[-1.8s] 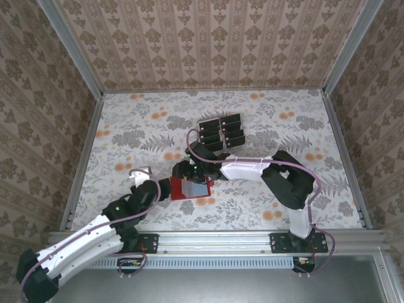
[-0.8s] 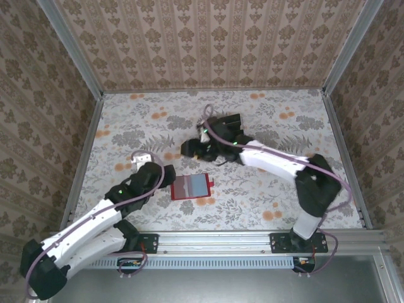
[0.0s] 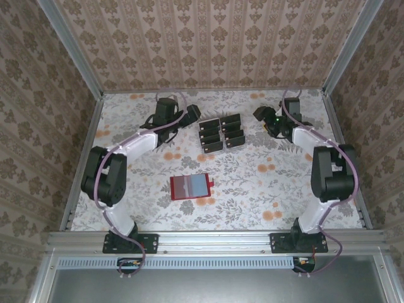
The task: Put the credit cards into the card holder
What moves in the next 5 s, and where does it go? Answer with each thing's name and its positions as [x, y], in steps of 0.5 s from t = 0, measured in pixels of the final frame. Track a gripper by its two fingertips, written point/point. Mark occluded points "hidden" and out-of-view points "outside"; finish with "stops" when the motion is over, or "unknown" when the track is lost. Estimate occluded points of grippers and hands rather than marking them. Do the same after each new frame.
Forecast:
clear stand with black cards: [222, 134] [222, 134] [221, 135] [219, 138] [218, 138] [218, 138] [219, 138] [225, 138] [230, 138] stops
robot's left gripper: [180, 120]/[196, 112] [187, 118]/[201, 108] [195, 123]/[208, 112] [195, 125]/[208, 115] [165, 124]/[179, 113] [162, 147]/[178, 137] [184, 128]/[199, 119] [201, 126]/[217, 118] [207, 124]/[222, 115] [170, 129]/[185, 119] [152, 148]/[167, 137]
robot's right gripper: [255, 114]/[263, 125] [245, 116]/[250, 127] [239, 122]/[245, 132] [239, 130]/[246, 140] [231, 131]/[245, 131] [232, 134]/[246, 132] [246, 138]/[258, 144] [254, 142]/[264, 150] [250, 141]/[262, 145] [224, 138]/[235, 133] [216, 150]/[221, 142]

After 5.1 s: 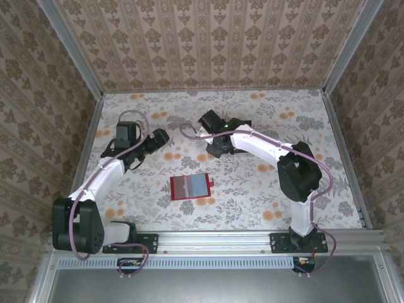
robot's left gripper: [151, 148]/[166, 137] [147, 154]/[163, 142] [148, 154]/[163, 143] [148, 154]/[163, 143] [148, 154]/[163, 142] [148, 154]/[163, 143] [149, 154]/[163, 143] [149, 155]/[164, 143] [149, 155]/[164, 143] [149, 155]/[164, 143] [147, 171]/[164, 161]
robot's right gripper: [215, 150]/[221, 142] [217, 150]/[221, 142] [216, 150]/[217, 147] [212, 149]/[213, 145] [216, 151]/[218, 147] [219, 151]/[220, 147] [220, 150]/[222, 145] [221, 148]/[222, 146] [219, 146]/[219, 146] [211, 137]/[211, 137] [200, 160]/[200, 160]

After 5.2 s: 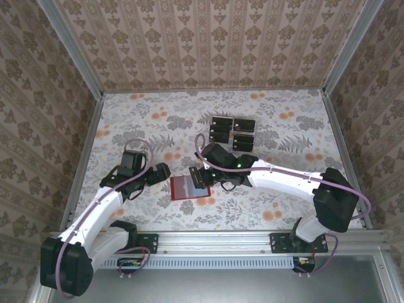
robot's left gripper: [147, 179]/[166, 171] [148, 183]/[169, 179] [151, 186]/[174, 184] [152, 187]/[175, 187] [153, 187]/[175, 187] [153, 188]/[175, 187] [150, 192]/[173, 190] stops
robot's right gripper: [199, 177]/[199, 177] [198, 178]/[198, 178] [207, 178]/[207, 178] [206, 178]/[206, 178] [206, 178]/[206, 178] [206, 179]/[206, 179] [205, 178]/[205, 178] [197, 179]/[197, 179] [197, 183]/[197, 183] stops

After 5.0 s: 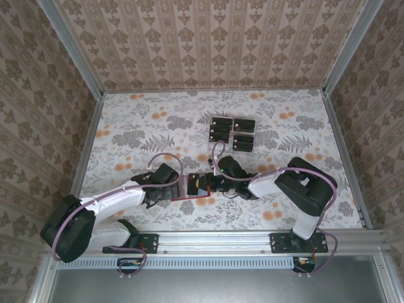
black credit card: [193, 184] [193, 185] [193, 186] [192, 187] [191, 188] [190, 188] [191, 189] [192, 189] [193, 189] [198, 187] [202, 183]
robot's left gripper: [150, 192]/[172, 190] [150, 192]/[172, 190] [150, 192]/[172, 190] [150, 192]/[172, 190] [150, 192]/[172, 190] [149, 192]/[172, 190] [150, 192]/[172, 190] [151, 192]/[174, 190] [153, 186]/[175, 184] [160, 185]/[182, 186] [161, 187]/[184, 188]

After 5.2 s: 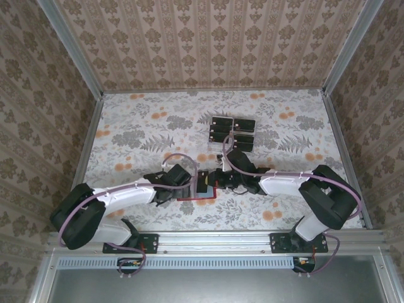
black credit card: [203, 182] [203, 181] [201, 182] [200, 183] [200, 184] [198, 184] [197, 186] [196, 188] [196, 190] stops
robot's left gripper: [161, 187]/[183, 188] [160, 189]/[182, 189] [158, 190]/[180, 190] [155, 194]/[178, 192] stops
robot's right gripper: [206, 181]/[206, 181] [206, 182]/[206, 182] [204, 181]/[204, 181] [204, 184]/[204, 184] [203, 183]/[203, 183] [202, 185]/[202, 185] [200, 186]/[200, 186] [200, 187]/[200, 187] [201, 191]/[201, 191] stops

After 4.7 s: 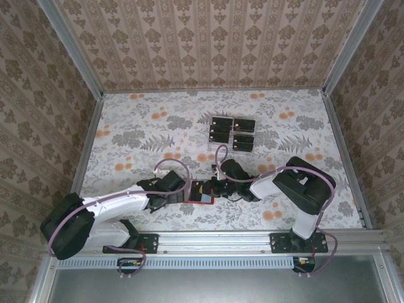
robot's right gripper: [200, 191]/[200, 191] [201, 192]/[201, 192] [200, 192]/[200, 192] [200, 191]/[200, 191] [200, 189]/[200, 189] [198, 190]/[198, 190] [192, 188]/[199, 189] [197, 189]/[207, 190] [195, 202]/[202, 202] [201, 195]/[207, 196] [202, 185]/[208, 185]

